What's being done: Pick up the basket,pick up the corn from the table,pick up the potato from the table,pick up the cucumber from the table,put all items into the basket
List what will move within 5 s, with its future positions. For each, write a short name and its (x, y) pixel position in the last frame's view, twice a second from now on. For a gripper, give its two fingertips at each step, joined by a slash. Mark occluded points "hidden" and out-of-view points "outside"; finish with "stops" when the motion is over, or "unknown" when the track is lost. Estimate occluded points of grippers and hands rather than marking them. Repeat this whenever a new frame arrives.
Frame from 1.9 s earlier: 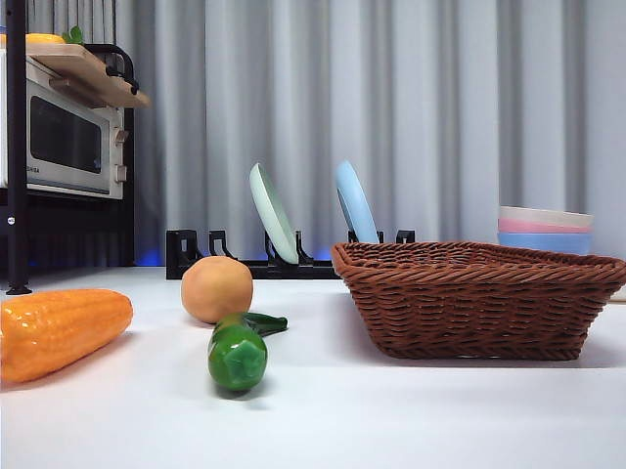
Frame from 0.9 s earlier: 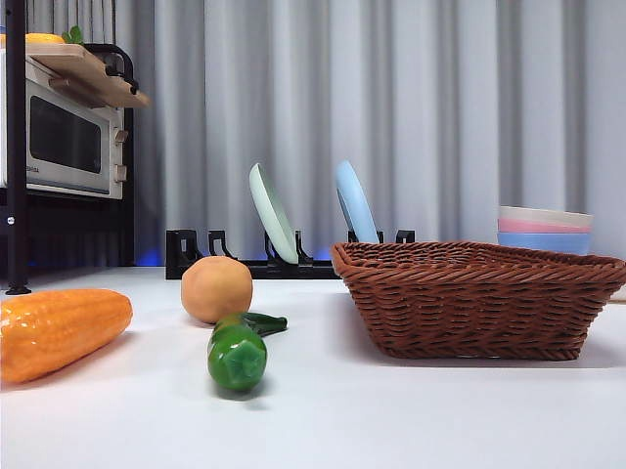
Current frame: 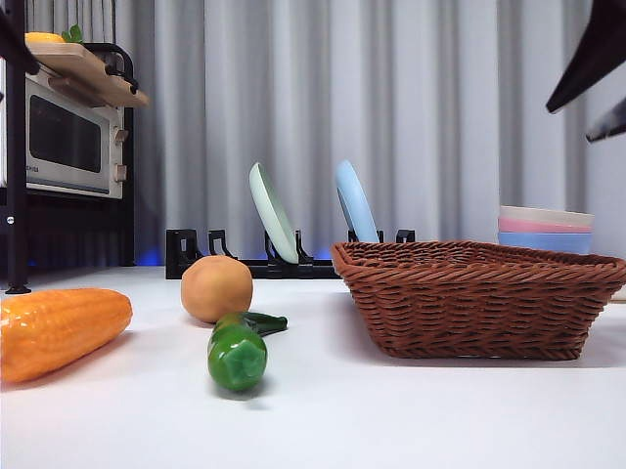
brown wicker basket: (479, 301) (479, 301) (480, 301) (490, 279) (498, 182) (500, 124) (487, 141) (428, 193) (392, 170) stops
tan potato: (217, 289) (217, 289) (217, 289) (217, 289) (217, 289) (217, 286) (227, 218) (298, 34) (377, 141) (374, 149) (374, 149)
left gripper: (0, 99)/(36, 71) (0, 98)/(46, 63) (0, 98)/(46, 63) (22, 121)/(76, 83) (115, 214)/(193, 172) (173, 284)/(255, 267) (195, 222)/(264, 216) (267, 46)/(331, 31) (335, 132)/(424, 119) (272, 119)/(365, 91) (94, 185)/(183, 185)
right gripper: (549, 109)/(588, 139) (515, 154)/(582, 184) (504, 256)/(575, 271) (521, 244)/(536, 244) (535, 136)/(547, 134) (544, 78)/(557, 76) (528, 95)/(541, 93) (461, 151)/(474, 150) (430, 135)/(443, 134) stops

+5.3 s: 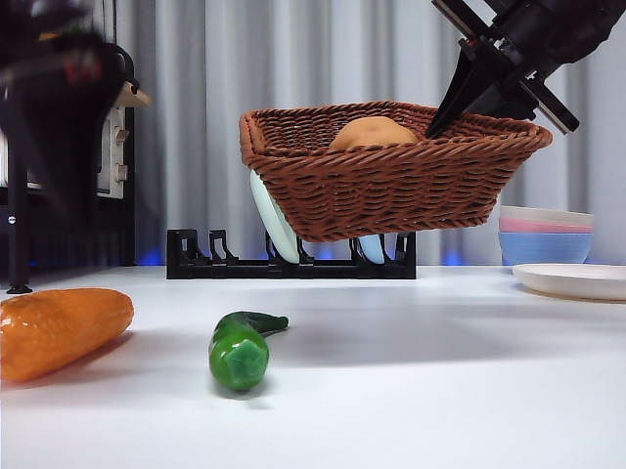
brown wicker basket: (392, 171) (392, 171) (373, 170) (346, 168) (339, 167) (365, 160) (438, 160) (439, 160) (441, 163) (422, 175) (381, 186)
tan potato: (374, 149) (374, 149) (355, 145) (328, 140) (324, 137) (377, 137) (445, 149) (447, 149) (449, 150) (429, 153) (393, 154)
orange corn cob: (55, 334) (55, 334) hidden hidden (258, 98) (299, 145) (384, 153) (385, 153) (386, 156) (358, 163) (313, 170)
green cucumber: (244, 349) (244, 349) (244, 349) (244, 349) (244, 349) (244, 349) (244, 349) (244, 349) (276, 223) (310, 36) (300, 21)
left gripper: (0, 220)/(86, 234) (6, 315)/(107, 338) outside outside (230, 95)/(300, 84) (191, 41)/(256, 8) (149, 150)/(239, 102) (205, 331)/(290, 333) (204, 238)/(302, 226) (226, 64)/(343, 38) (256, 41)/(308, 32)
right gripper: (427, 137)/(441, 136) (427, 137)/(441, 136) (409, 134)/(423, 133) (383, 130)/(398, 129) (382, 125)/(397, 125) (413, 119)/(427, 120) (482, 133)/(495, 132) (484, 133)/(496, 132) (486, 134)/(498, 134) (464, 135)/(477, 135) (425, 134)/(439, 135)

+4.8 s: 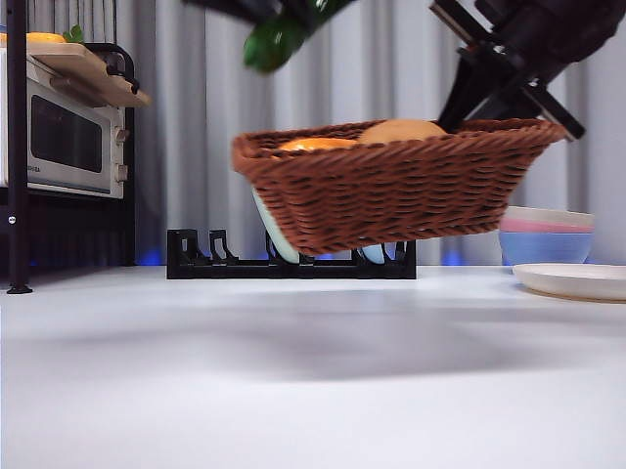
brown wicker basket: (396, 186) (362, 186) (339, 270) (339, 302) stops
tan potato: (403, 153) (380, 156) (366, 241) (369, 276) stops
orange corn cob: (323, 167) (300, 173) (291, 258) (293, 288) stops
left gripper: (273, 24)/(313, 26) (236, 60)/(301, 39) outside outside outside outside outside outside outside outside outside
right gripper: (435, 134)/(450, 135) (413, 134)/(427, 135) (408, 222)/(422, 223) (401, 167)/(470, 200) (472, 46)/(497, 59) (543, 16)/(547, 22) (589, 89)/(595, 97) stops

